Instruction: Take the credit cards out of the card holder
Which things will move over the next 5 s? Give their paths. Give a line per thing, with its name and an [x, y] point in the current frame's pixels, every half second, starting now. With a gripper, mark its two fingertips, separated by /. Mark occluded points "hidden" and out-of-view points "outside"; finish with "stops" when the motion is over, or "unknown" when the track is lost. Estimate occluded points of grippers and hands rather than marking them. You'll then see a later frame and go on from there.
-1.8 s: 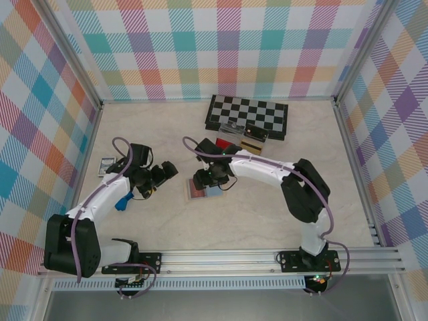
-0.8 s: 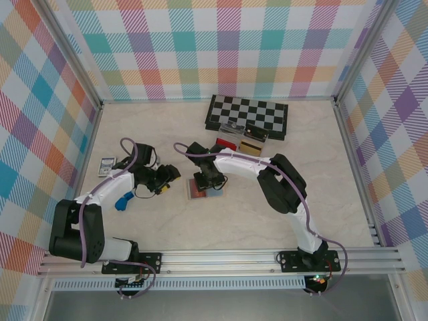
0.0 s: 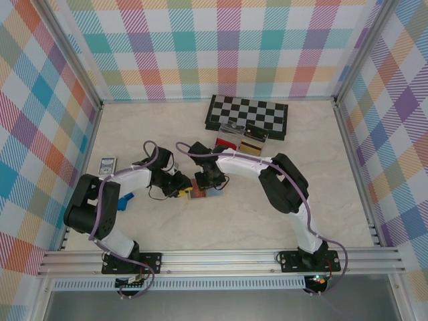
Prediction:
tan card holder with blue sleeves: [205, 187] [205, 187] [205, 187] [196, 187] stops
gold credit card with black stripe: hidden [197, 189] [197, 189] [187, 189] stops
robot's left gripper: [189, 190]/[192, 187] [190, 189]/[194, 187] [193, 186]/[194, 186] [185, 182]/[185, 182] [191, 182]/[197, 179] [189, 180]/[201, 172] [178, 187]/[190, 178] [184, 181]/[190, 177] [188, 182]/[192, 179] [190, 183]/[192, 181] [191, 185]/[194, 183]
robot's right gripper: [206, 185]/[212, 183] [206, 185]/[212, 184] [206, 185]/[212, 184] [204, 173]/[215, 171] [218, 171]/[233, 170] [218, 168]/[241, 168] [204, 176]/[212, 174] [206, 180]/[208, 180] stops

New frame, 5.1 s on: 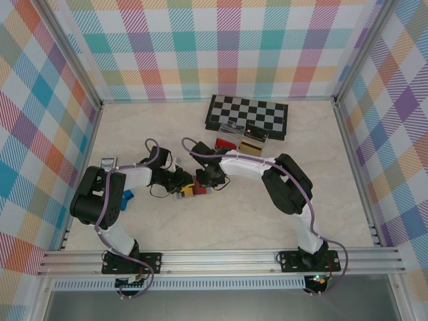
red credit card: [199, 185] [199, 185] [197, 185] [186, 183] [187, 170] [195, 158] [195, 156] [197, 157] [209, 147] [221, 138] [226, 137]
robot's left gripper: [192, 184]/[195, 183] [193, 184]/[194, 184] [192, 185]/[192, 185] [181, 184]/[181, 184] [180, 169]/[180, 169] [189, 158]/[189, 158] [187, 157]/[187, 157] [181, 163]/[185, 160] [151, 175]/[173, 170] stops
robot's right gripper: [206, 183]/[208, 182] [206, 183]/[208, 182] [206, 182]/[209, 182] [202, 183]/[207, 182] [199, 166]/[211, 167] [194, 154]/[200, 160] [196, 154]/[199, 157] [201, 157]/[201, 157] [226, 152]/[226, 152] [231, 135]/[231, 135] [231, 141]/[231, 141]

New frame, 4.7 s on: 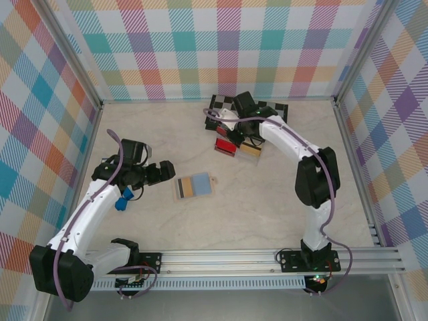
red credit card: [225, 134] [226, 139] [226, 143] stops
robot's left gripper: [148, 176]/[171, 172] [151, 177]/[173, 172] [152, 177]/[173, 172] [152, 177]/[174, 172] [152, 178]/[174, 173] [157, 182]/[178, 174] [165, 189]/[182, 178] [174, 188]/[182, 182] [178, 189]/[182, 187] stops
robot's right gripper: [232, 134]/[232, 134] [230, 140]/[230, 140] [233, 141]/[233, 141] [232, 141]/[233, 139] [231, 140]/[234, 136] [226, 153]/[236, 150] [204, 179]/[212, 180] [191, 181]/[195, 181] [192, 184]/[195, 185] stops

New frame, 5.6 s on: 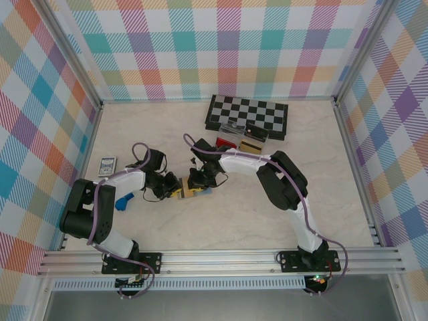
robot's left gripper: [179, 190]/[181, 189] [177, 189]/[180, 187] [180, 185]/[182, 184] [183, 187]/[183, 187] [183, 187]/[183, 187] [183, 188]/[183, 188] [183, 188]/[183, 188] [183, 188]/[183, 188] [183, 188]/[183, 188] [184, 182]/[184, 182] [186, 185]/[186, 185]

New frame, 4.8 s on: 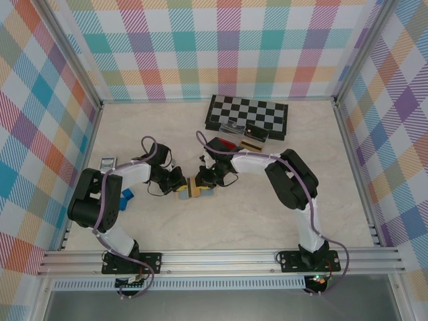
gold credit card with black stripe: [193, 187] [193, 187] [194, 187] [211, 169] [227, 150] [244, 132] [249, 138] [250, 141] [252, 144] stops
robot's left gripper: [187, 185]/[187, 185] [186, 186]/[186, 186] [186, 186]/[186, 186] [181, 184]/[185, 182] [154, 181]/[173, 172] [141, 179]/[164, 173] stops
robot's right gripper: [198, 185]/[200, 185] [198, 185]/[201, 185] [201, 185]/[201, 185] [209, 179]/[209, 179] [229, 149]/[229, 149] [251, 132]/[251, 132] [255, 138]/[255, 138] [257, 139]/[257, 139] [260, 141]/[260, 141] stops

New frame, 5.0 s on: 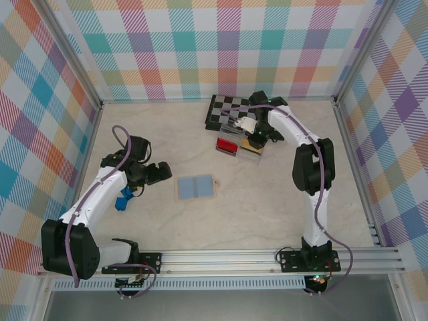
robot's left gripper: [143, 181]/[166, 175] [151, 181]/[170, 176] [173, 186]/[181, 183] [176, 189]/[182, 186] [180, 190]/[182, 189] [188, 188]/[188, 188] [175, 178]/[187, 174] [134, 161]/[158, 154] [123, 160]/[148, 155] [132, 163]/[155, 162] [137, 161]/[159, 161]
robot's right gripper: [259, 144]/[261, 141] [250, 140]/[260, 134] [213, 177]/[222, 176] [203, 186]/[212, 185] [206, 188]/[214, 187] [207, 189]/[212, 188] [207, 180]/[220, 178] [265, 141]/[291, 143] [301, 155]/[326, 160] [287, 155]/[311, 156] [284, 155]/[306, 154]

